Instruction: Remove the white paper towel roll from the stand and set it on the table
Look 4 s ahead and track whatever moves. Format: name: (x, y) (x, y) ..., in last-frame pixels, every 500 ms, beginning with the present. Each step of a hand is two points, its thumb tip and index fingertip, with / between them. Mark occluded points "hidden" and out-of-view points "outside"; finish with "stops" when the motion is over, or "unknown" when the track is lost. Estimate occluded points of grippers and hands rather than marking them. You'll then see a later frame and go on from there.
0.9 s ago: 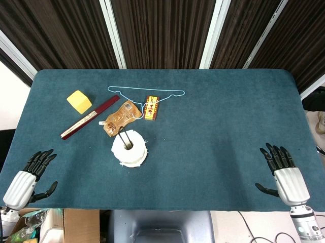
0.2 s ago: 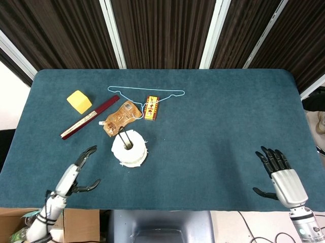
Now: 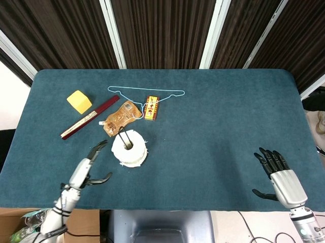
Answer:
white paper towel roll: (130, 148) (134, 146) (133, 144) (132, 140) (125, 126) (97, 120) (85, 128) (100, 149) (98, 150)
black wire towel stand: (132, 148) (135, 146) (133, 142) (136, 145) (141, 147) stops
left robot hand: (111, 173)/(107, 142) (132, 166)/(126, 138) (130, 156)/(125, 133) (127, 149)/(125, 135) (118, 141)/(116, 125) (92, 135)/(88, 120) (82, 141)/(78, 127) (97, 159)/(95, 144) (94, 160)/(85, 136)
right robot hand: (252, 190)/(254, 153) (254, 191)/(257, 153) (256, 190)/(259, 153) (256, 192)/(258, 155) stops

